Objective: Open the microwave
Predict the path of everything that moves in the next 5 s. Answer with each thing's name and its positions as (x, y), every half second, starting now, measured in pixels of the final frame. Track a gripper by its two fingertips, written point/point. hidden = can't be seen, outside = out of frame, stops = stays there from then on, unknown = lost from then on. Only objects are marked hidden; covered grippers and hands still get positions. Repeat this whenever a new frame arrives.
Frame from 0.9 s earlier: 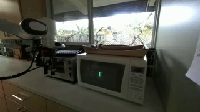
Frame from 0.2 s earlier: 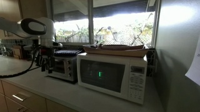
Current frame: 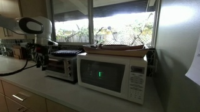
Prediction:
toaster oven door: (55, 66) (55, 66) (55, 66) (55, 66) (55, 66) (54, 67) (53, 67) (52, 67) (51, 68) (50, 70) (48, 72)
gripper: (45, 71)/(39, 68) (37, 64)/(37, 60) (46, 62)/(49, 57) (52, 63)/(56, 58) (52, 64)/(56, 59) (49, 68)/(55, 63) (48, 69)/(54, 65) (45, 70)/(53, 65) (39, 72)/(49, 67) (37, 72)/(49, 68) (35, 75)/(47, 71)

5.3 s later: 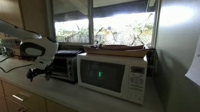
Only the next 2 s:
toaster oven door: (47, 75) (46, 79) stops
gripper: (32, 81)/(45, 78) (34, 87)/(48, 84) (34, 75)/(46, 71) (26, 63)/(35, 59) (24, 56)/(28, 53)

